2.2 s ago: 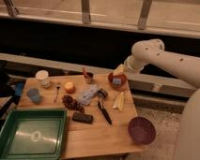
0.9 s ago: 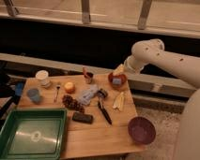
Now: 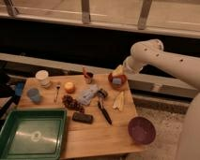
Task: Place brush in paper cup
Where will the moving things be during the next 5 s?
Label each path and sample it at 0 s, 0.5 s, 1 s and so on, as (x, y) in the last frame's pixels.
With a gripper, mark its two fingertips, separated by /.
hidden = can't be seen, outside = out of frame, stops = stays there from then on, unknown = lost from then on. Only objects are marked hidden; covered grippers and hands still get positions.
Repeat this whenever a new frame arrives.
black-handled brush: (103, 106) (103, 106) (103, 106) (103, 106) (103, 106) (103, 106) (103, 106) (101, 106) (100, 105) (101, 97) (92, 87)
robot's right gripper: (116, 75)/(136, 74) (108, 84)/(127, 79) (100, 95)/(117, 87) (96, 101)/(113, 92) (94, 102)/(111, 93) (92, 104)/(107, 96) (90, 108)/(106, 100) (94, 108)/(102, 104) (98, 106)/(99, 105) (100, 97)/(101, 97) (92, 85)/(93, 84)

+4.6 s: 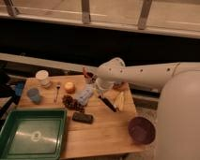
black-handled brush: (101, 95) (90, 85) (81, 77) (78, 74) (68, 67) (60, 67) (57, 69) (54, 71) (52, 72) stops
robot's right gripper: (100, 95)/(101, 94) (88, 82)/(89, 81) (80, 79)/(81, 78) (79, 76)/(80, 75) (70, 71)/(70, 70) (61, 72)/(61, 71) (59, 73)/(59, 72) (54, 77)/(55, 76) (47, 78)/(48, 77) (50, 78)/(50, 77) (51, 77)/(52, 76)

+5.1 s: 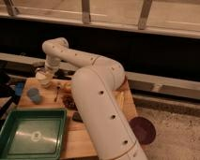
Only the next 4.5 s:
black-handled brush: (51, 73) (53, 72) (53, 71) (53, 73) (52, 75) (51, 76) (50, 77) (49, 77) (47, 84) (48, 91)
blue plastic cup: (34, 96) (34, 96) (34, 96) (34, 96) (34, 96) (34, 96) (34, 96) (34, 96) (33, 97) (27, 101)
robot's right gripper: (52, 77)/(52, 76) (55, 76)/(55, 76) (53, 75)/(54, 74) (52, 75)/(52, 74) (52, 78)/(52, 77) (51, 80)/(51, 79) (49, 83)/(52, 77) (48, 86)/(53, 73) (49, 84)/(54, 71) (51, 78)/(57, 63)

